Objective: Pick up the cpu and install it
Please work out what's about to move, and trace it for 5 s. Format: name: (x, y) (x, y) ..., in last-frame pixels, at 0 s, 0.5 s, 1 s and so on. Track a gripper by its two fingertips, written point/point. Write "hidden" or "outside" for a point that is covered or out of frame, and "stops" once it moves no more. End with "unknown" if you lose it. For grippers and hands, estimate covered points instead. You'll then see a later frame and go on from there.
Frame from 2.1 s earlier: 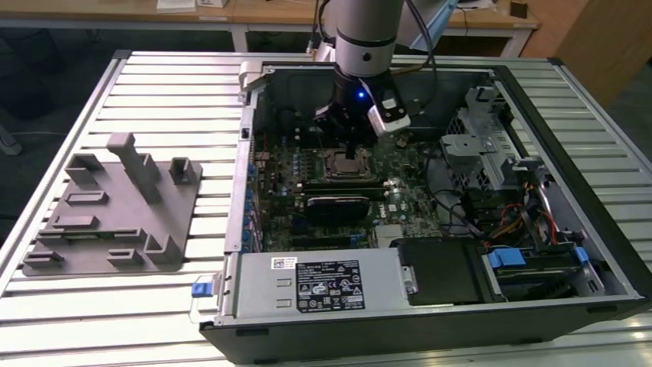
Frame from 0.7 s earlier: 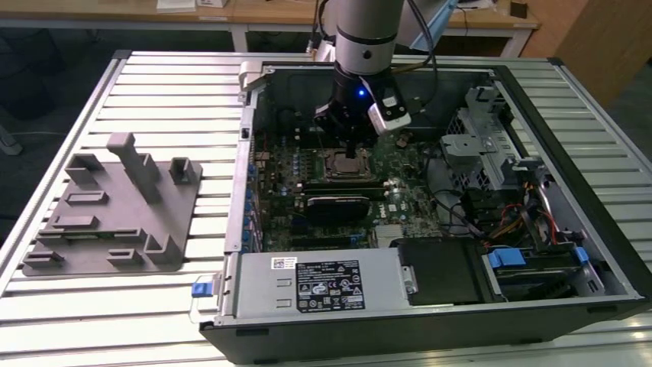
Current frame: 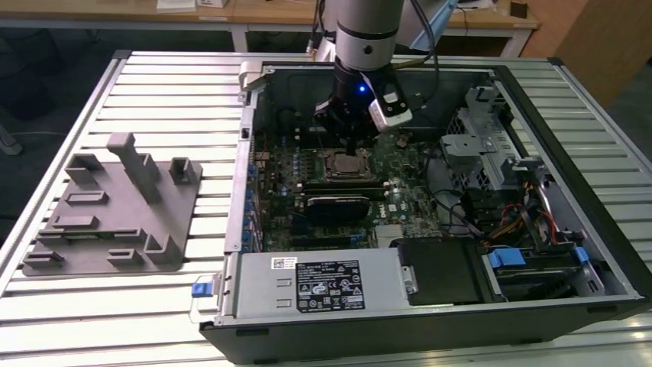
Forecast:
gripper: (350, 152)/(349, 152) (350, 152)/(349, 152) (350, 152)/(349, 152) (349, 152)/(349, 152) (345, 152)/(344, 152) (339, 152)/(339, 152) (332, 152)/(331, 152) (325, 152)/(325, 152) (322, 152)/(322, 152) (316, 152)/(316, 152) (311, 152)/(311, 152)

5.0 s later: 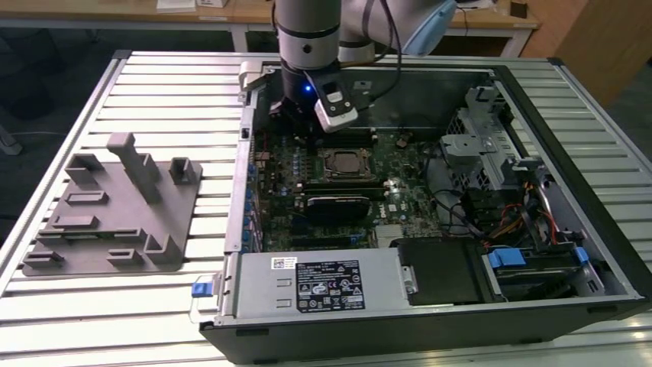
thin metal CPU socket lever: (319, 139) (319, 139) (319, 139) (319, 139) (319, 139) (319, 139) (319, 139) (319, 139) (321, 138) (327, 137) (336, 139)
gripper: (311, 152)/(311, 152) (311, 149)/(311, 149) (311, 145)/(311, 145) (311, 142)/(311, 142) (308, 139)/(308, 139) (307, 133)/(307, 133) (307, 127)/(306, 127) (308, 127)/(307, 127) (313, 127)/(313, 127) (320, 127)/(320, 127) (328, 127)/(327, 127)

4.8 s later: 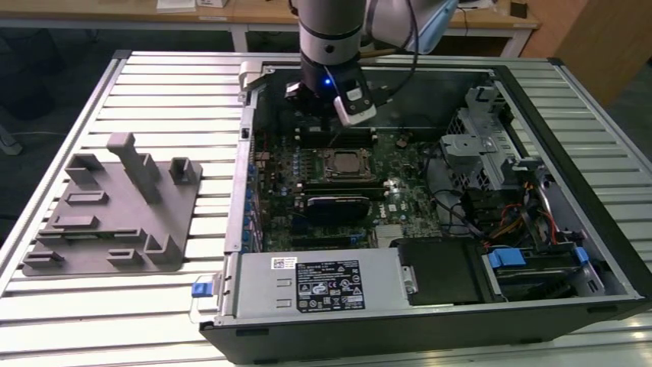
gripper: (325, 127)/(324, 127) (330, 127)/(330, 127) (331, 127)/(330, 127) (331, 128)/(331, 128) (332, 130)/(332, 130) (334, 131)/(334, 131) (337, 133)/(336, 133) (339, 134)/(338, 134) (341, 136)/(341, 136) stops

